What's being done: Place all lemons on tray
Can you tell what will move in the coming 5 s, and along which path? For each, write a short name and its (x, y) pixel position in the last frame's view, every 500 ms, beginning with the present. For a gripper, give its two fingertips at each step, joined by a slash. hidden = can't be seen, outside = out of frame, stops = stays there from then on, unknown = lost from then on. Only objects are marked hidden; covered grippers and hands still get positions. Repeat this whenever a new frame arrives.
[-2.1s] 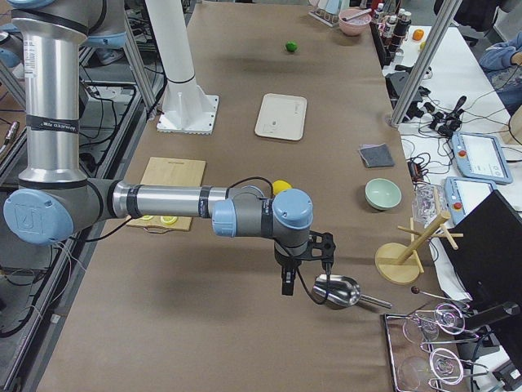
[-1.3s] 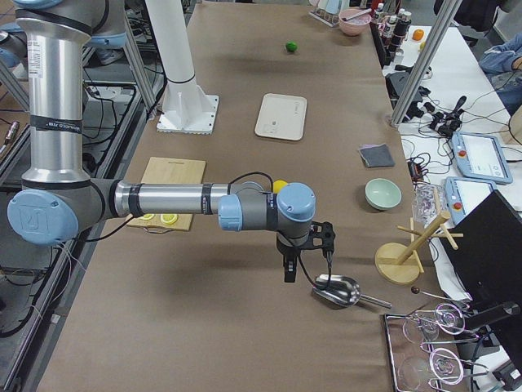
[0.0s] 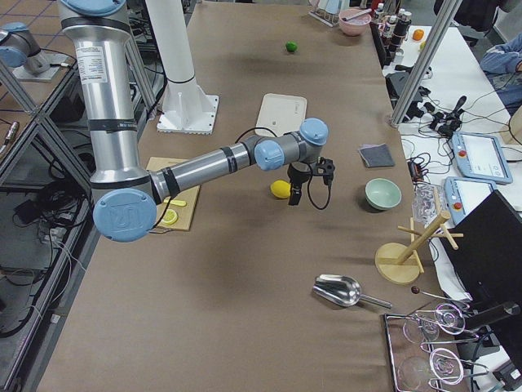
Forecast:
yellow lemon: (281, 189) (281, 189) (281, 189) (281, 189) (281, 189) (282, 188) (285, 183) (284, 156) (284, 133) (286, 126) (288, 123)
green lime: (291, 47) (291, 47) (291, 47) (291, 47) (291, 47) (291, 47) (291, 47) (290, 47) (291, 47) (299, 44) (302, 46)
left gripper: (293, 205)/(294, 201) (289, 199)/(291, 194) (286, 195)/(289, 187) (285, 196)/(287, 187) (283, 198)/(286, 188) (283, 197)/(287, 186) (285, 191)/(289, 180) (285, 163)/(287, 154) (286, 140)/(287, 131) (290, 132)/(289, 124) (296, 130)/(294, 122)
right gripper: outside outside (301, 33)/(301, 29) (298, 39)/(299, 35) (296, 45)/(296, 41) (294, 48)/(294, 44) (293, 49)/(293, 44) (290, 50)/(291, 45) (290, 50)/(292, 44) (298, 47)/(299, 41) (303, 49)/(303, 43)

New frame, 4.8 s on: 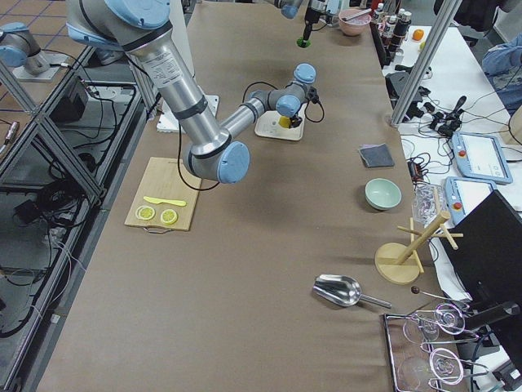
yellow lemon: (288, 122) (288, 126) (289, 131) hidden hidden (293, 131) stops
green lime: (303, 42) (300, 54) (297, 65) (293, 77) (288, 90) (286, 99) (287, 107) stops
left gripper: (292, 127)/(290, 118) (303, 136)/(301, 128) (312, 146)/(310, 140) (306, 171)/(304, 165) (300, 195)/(298, 190) (297, 222)/(295, 218) (297, 242)/(298, 237) (301, 252)/(302, 247) (305, 262)/(307, 257) stops
right gripper: (303, 45)/(304, 39) (301, 57)/(301, 51) (298, 68)/(298, 62) (293, 81)/(294, 74) (288, 93)/(289, 86) (286, 101)/(288, 95) (289, 93)/(291, 89) (296, 70)/(300, 65) (303, 46)/(310, 42) outside outside

